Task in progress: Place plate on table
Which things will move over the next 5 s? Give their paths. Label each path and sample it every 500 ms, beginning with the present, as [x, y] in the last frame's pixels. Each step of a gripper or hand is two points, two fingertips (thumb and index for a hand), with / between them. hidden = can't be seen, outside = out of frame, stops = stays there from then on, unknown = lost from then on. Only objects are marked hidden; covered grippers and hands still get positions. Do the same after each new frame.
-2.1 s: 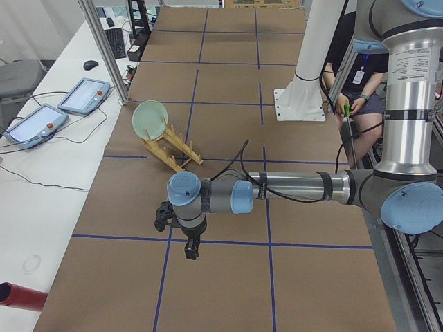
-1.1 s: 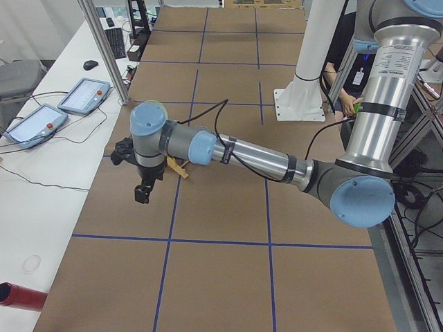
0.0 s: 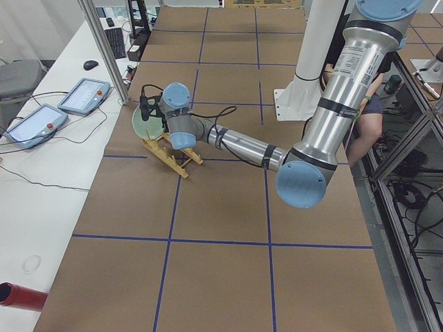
pale green plate: [150, 120] [150, 120] [150, 120] [150, 120] [150, 120] [151, 119] [152, 118] [147, 110] [143, 100] [163, 91] [194, 82]
wooden dish rack: [172, 149] [172, 149] [172, 149] [172, 149] [172, 149] [175, 146] [178, 140] stops
robot's left gripper: [164, 127]/[162, 107] [166, 109]/[157, 91] [162, 107]/[152, 91] [157, 109]/[148, 94] [154, 106]/[150, 98] [152, 104]/[150, 100] [149, 98]/[149, 97] [143, 90]/[143, 89] [141, 72]/[141, 71] [154, 54]/[154, 53] [193, 62]/[193, 61]

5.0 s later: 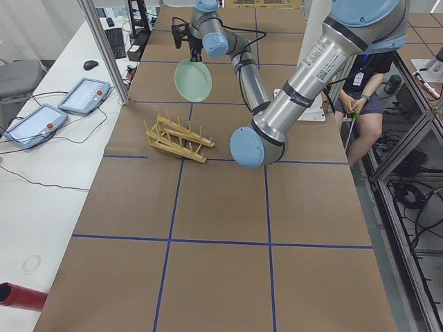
pale green plate: [193, 81] [214, 95] [227, 110] [231, 119] [232, 122] stops
green-handled reacher stick: [350, 129] [350, 129] [350, 129] [351, 129] [351, 129] [352, 130] [352, 130] [356, 132] stops
robot's left gripper: [191, 61]/[191, 60] [225, 84]/[225, 84] [237, 103]/[238, 103] [240, 111]/[241, 110] [236, 101]/[241, 96] [206, 90]/[213, 80] [174, 103]/[187, 92] [158, 173]/[172, 154] [194, 239]/[201, 213] [199, 245]/[205, 219] [201, 246]/[204, 220]

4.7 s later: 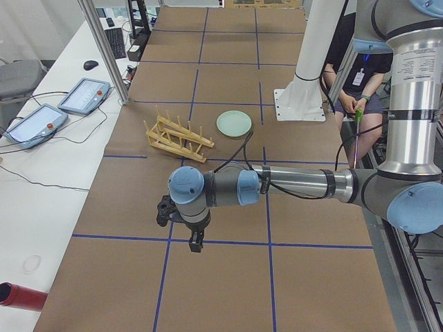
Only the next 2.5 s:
green-handled reacher stick: [356, 135] [356, 135] [357, 135] [358, 120] [360, 102] [361, 89]
human hand on the right: [355, 107]/[357, 114] [355, 107]/[357, 114] [356, 107]/[358, 114] [358, 100]/[359, 107] [360, 91]/[360, 98] [362, 85]/[361, 91]
robot's left gripper: [200, 245]/[205, 219] [201, 249]/[204, 223] [200, 256]/[203, 229] stops

